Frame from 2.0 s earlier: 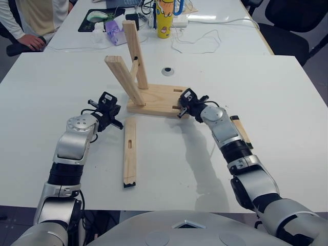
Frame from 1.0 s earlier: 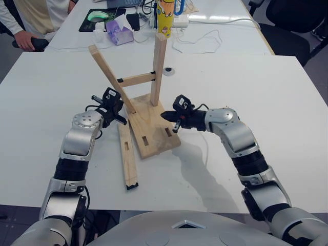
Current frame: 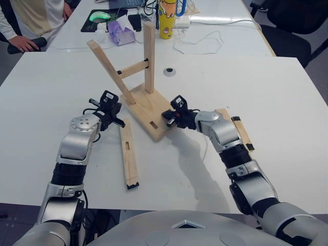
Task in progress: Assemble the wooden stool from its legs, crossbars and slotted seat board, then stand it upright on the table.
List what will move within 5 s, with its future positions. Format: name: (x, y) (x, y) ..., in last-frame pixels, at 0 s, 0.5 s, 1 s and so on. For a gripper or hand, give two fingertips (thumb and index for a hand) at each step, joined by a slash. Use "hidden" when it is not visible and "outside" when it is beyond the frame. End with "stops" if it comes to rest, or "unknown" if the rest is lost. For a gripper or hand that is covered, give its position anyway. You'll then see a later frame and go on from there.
wooden stool seat with two legs attached: (140, 92) (146, 90) (145, 90) (143, 90) (143, 90) (146, 88) (151, 85) (154, 83) stops
short wooden crossbar with black ends: (242, 133) (242, 133) hidden (242, 133) hidden hidden hidden hidden (242, 133) (243, 133) (244, 126)
left gripper: (117, 103)/(121, 105) (122, 99)/(125, 101) (134, 96)/(138, 99) (144, 88)/(148, 91) (142, 89)/(146, 93) (139, 86)/(143, 89) (137, 81)/(140, 84) (128, 80)/(131, 82) (99, 93)/(102, 93) (101, 93)/(104, 92) (103, 90)/(106, 90)
right gripper: (161, 115)/(163, 113) (177, 108)/(179, 106) (195, 103)/(198, 101) (182, 109)/(185, 107) (187, 106)/(190, 104) (194, 98)/(197, 96) (201, 90)/(204, 88) (213, 88)/(217, 86) (234, 112)/(242, 108) (233, 122)/(243, 117) (234, 119)/(243, 114)
hand on the left: (34, 44)/(38, 49) (37, 42)/(39, 49) (41, 43)/(43, 48) (36, 43)/(39, 50) (32, 44)/(35, 50) (35, 44)/(38, 49) (39, 43)/(42, 49) (40, 43)/(43, 49) (31, 43)/(34, 50) (31, 44)/(35, 50) (36, 44)/(40, 49)
hand on the right: (65, 12)/(65, 19) (72, 6)/(71, 11) outside (69, 7)/(67, 14) (63, 11)/(63, 19) (66, 9)/(65, 16) (71, 5)/(70, 11) (72, 4)/(71, 9) (60, 12)/(62, 20) (57, 13)/(59, 20) (63, 11)/(64, 17)

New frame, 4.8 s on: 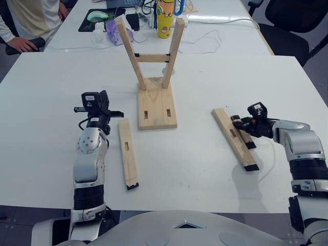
short wooden crossbar with black ends: (243, 132) (245, 118) (231, 63) (187, 60) (175, 63) (172, 68) (165, 72) (150, 85) (128, 114) (119, 131) (135, 169)
left gripper: (102, 92)/(105, 91) (105, 87)/(108, 87) (111, 79)/(115, 78) (146, 68)/(149, 68) (156, 61)/(159, 60) (156, 56)/(160, 57) (150, 54)/(155, 56) (134, 67)/(138, 69) (111, 98)/(115, 101) (100, 117)/(104, 120) (121, 152)/(125, 155)
right gripper: (233, 124)/(242, 119) (235, 110)/(244, 106) (223, 51)/(233, 46) (174, 55)/(183, 44) (161, 59)/(169, 48) (158, 66)/(165, 53) (155, 71)/(162, 57) (161, 81)/(168, 67) (178, 104)/(185, 94) (189, 113)/(197, 105) (189, 110)/(197, 103)
hand on the left: (33, 45)/(37, 50) (40, 43)/(43, 48) (41, 43)/(44, 48) (34, 44)/(37, 49) (31, 44)/(35, 50) (37, 43)/(41, 49) (42, 42)/(45, 47) (41, 42)/(43, 48) (34, 44)/(38, 49) (30, 44)/(33, 50) (31, 44)/(34, 50)
hand on the right: (59, 13)/(61, 19) (68, 7)/(67, 13) (67, 8)/(67, 14) (58, 12)/(61, 20) (58, 13)/(60, 21) (66, 8)/(66, 14) (73, 4)/(71, 9) outside (57, 14)/(60, 22) (56, 14)/(59, 22) (61, 13)/(62, 20)

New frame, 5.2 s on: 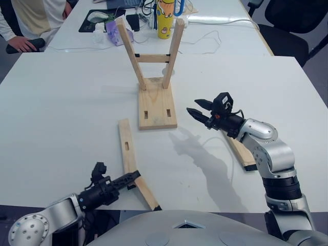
slotted wooden leg: (129, 153) (125, 137) (123, 126) (121, 125) (119, 123) (118, 122) (118, 122) (118, 122) (119, 122) stops
short wooden crossbar with black ends: (146, 192) (135, 162) (132, 137) (139, 117) (146, 97) (144, 88) (127, 96) (111, 103) (102, 106) (104, 103) (107, 107)
left gripper: (136, 172)/(140, 175) (127, 143)/(131, 145) (123, 119)/(127, 121) (127, 103)/(131, 105) (131, 87)/(135, 89) (127, 79)/(131, 82) (110, 85)/(115, 89) (94, 92)/(98, 95) (85, 94)/(90, 98) (88, 91)/(93, 96) (92, 94)/(96, 99)
right gripper: (187, 108)/(194, 100) (183, 108)/(190, 99) (176, 107)/(183, 98) (165, 105)/(173, 97) (154, 102)/(162, 96) (150, 102)/(158, 97) (157, 104)/(165, 98) (164, 105)/(172, 100) (169, 107)/(176, 102) stops
hand on the left: (32, 44)/(36, 50) (38, 44)/(41, 49) (39, 44)/(42, 49) (34, 44)/(37, 50) (28, 44)/(32, 50) (27, 44)/(31, 51) (33, 44)/(36, 50) (38, 43)/(41, 50) (39, 44)/(42, 50) (31, 44)/(34, 50) (29, 45)/(33, 51)
hand on the right: (65, 12)/(65, 19) (71, 6)/(70, 12) (71, 4)/(71, 9) (64, 7)/(66, 14) (57, 11)/(60, 18) (54, 12)/(58, 20) (58, 11)/(62, 18) (61, 10)/(65, 16) (61, 12)/(64, 18) (54, 16)/(58, 24) (51, 15)/(56, 25)

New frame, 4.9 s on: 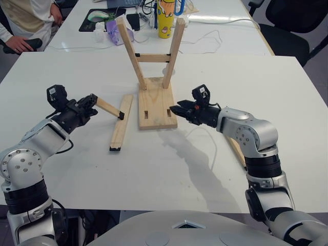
slotted wooden leg: (121, 122) (120, 122) (117, 120) (111, 118) (108, 117) stops
short wooden crossbar with black ends: (108, 107) (106, 106) (102, 103) (98, 100) (103, 99) (105, 100) (102, 100) (100, 99) (103, 99) stops
left gripper: (92, 95)/(96, 99) (91, 92)/(95, 97) (88, 88)/(92, 93) (85, 85)/(89, 90) (96, 85)/(101, 88) (100, 88)/(105, 91) (97, 84)/(111, 85) (90, 48)/(100, 50) (73, 14)/(82, 13) (60, 20)/(69, 19) (47, 27)/(56, 24)
hand on the left: (29, 45)/(33, 51) (29, 45)/(33, 51) (29, 45)/(33, 51) (29, 45)/(32, 51) (29, 45)/(32, 51) (29, 45)/(32, 51) (29, 45)/(32, 51) (29, 45)/(33, 51) (29, 44)/(33, 51) (33, 43)/(36, 49) (36, 41)/(39, 47)
hand on the right: (51, 15)/(56, 25) (52, 15)/(56, 25) (51, 15)/(56, 25) (50, 15)/(56, 25) (50, 15)/(55, 25) (50, 15)/(55, 25) (50, 15)/(55, 25) (50, 15)/(55, 25) outside outside (65, 11)/(64, 18)

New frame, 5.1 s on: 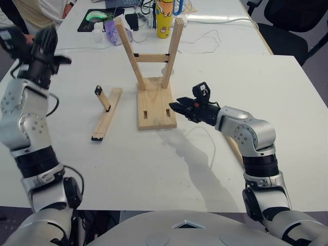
slotted wooden leg: (107, 114) (111, 113) (114, 112) (118, 106) (125, 76) (133, 46) (149, 43) (162, 50) (158, 48) (182, 52) (202, 69)
short wooden crossbar with black ends: (103, 99) (107, 99) (111, 98) (114, 92) (116, 60) (119, 27) (137, 24) (152, 36) (142, 37) (158, 48) (176, 68)
left gripper: (45, 28)/(54, 26) (68, 64)/(78, 64) (91, 100)/(103, 102) (106, 117)/(119, 121) (110, 91)/(125, 98) (113, 65)/(131, 74) (127, 60)/(144, 72) (139, 65)/(154, 78) (135, 64)/(150, 77) (121, 68)/(136, 80) (105, 77)/(122, 86)
right gripper: (169, 104)/(176, 99) (170, 104)/(177, 100) (170, 104)/(177, 100) (170, 99)/(177, 93) (172, 68)/(173, 55) (174, 38)/(169, 16) (179, 21)/(172, 1) (182, 15)/(177, 0) (182, 12)/(178, 0) (199, 19)/(206, 16) (213, 42)/(227, 45)
hand on the left: (37, 40)/(40, 47) (32, 42)/(35, 48) (27, 43)/(31, 50) (25, 43)/(28, 50) (32, 41)/(35, 50) (39, 40)/(41, 50) (37, 39)/(40, 50) (30, 40)/(34, 50) (25, 40)/(29, 50) (29, 40)/(33, 50) (38, 39)/(40, 50)
hand on the right: (65, 11)/(64, 18) (58, 13)/(58, 20) (51, 16)/(53, 23) (49, 17)/(51, 24) (57, 13)/(58, 20) (65, 9)/(65, 16) (64, 12)/(64, 18) (57, 16)/(59, 24) (53, 17)/(55, 25) (57, 15)/(58, 23) (66, 11)/(65, 18)

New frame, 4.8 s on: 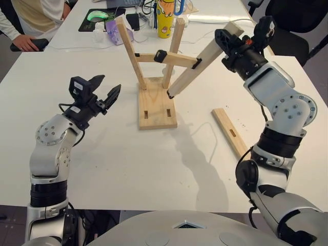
slotted wooden leg: (204, 59) (199, 83) (200, 84) (201, 81) (202, 78) stops
short wooden crossbar with black ends: (177, 59) (174, 80) (174, 83) (176, 86) (178, 90) stops
slotted wooden leg: (235, 139) (235, 139) (235, 139) (235, 139) (235, 139) (235, 139) (235, 139) (236, 138) (256, 107) (248, 52) (214, 12)
left gripper: (105, 75)/(121, 85) (107, 80)/(122, 87) (107, 79)/(123, 87) (108, 80)/(124, 87) (109, 80)/(125, 87) (107, 83)/(124, 88) (106, 85)/(122, 90) (106, 85)/(122, 90) (103, 83)/(120, 88) (84, 92)/(102, 93) (58, 108)/(78, 104)
right gripper: (216, 31)/(230, 33) (209, 58)/(221, 61) (209, 61)/(223, 65) (209, 59)/(224, 61) (209, 57)/(225, 58) (214, 94)/(228, 91) (217, 126)/(230, 119) (217, 126)/(231, 120) (244, 94)/(258, 92) (241, 42)/(256, 42) (203, 3)/(220, 0)
hand on the left: (35, 39)/(38, 50) (43, 39)/(43, 50) (44, 39)/(45, 50) (34, 40)/(36, 50) (24, 40)/(28, 50) (29, 40)/(33, 51) (38, 39)/(40, 50) (42, 39)/(43, 50) (52, 22)/(54, 30) (75, 6)/(79, 10) (95, 0)/(101, 0)
hand on the right: (64, 13)/(63, 20) (70, 8)/(68, 14) (67, 10)/(66, 17) (56, 13)/(57, 20) (46, 15)/(49, 23) (54, 15)/(55, 23) (66, 11)/(65, 17) (69, 8)/(68, 14) (69, 8)/(67, 14) outside outside

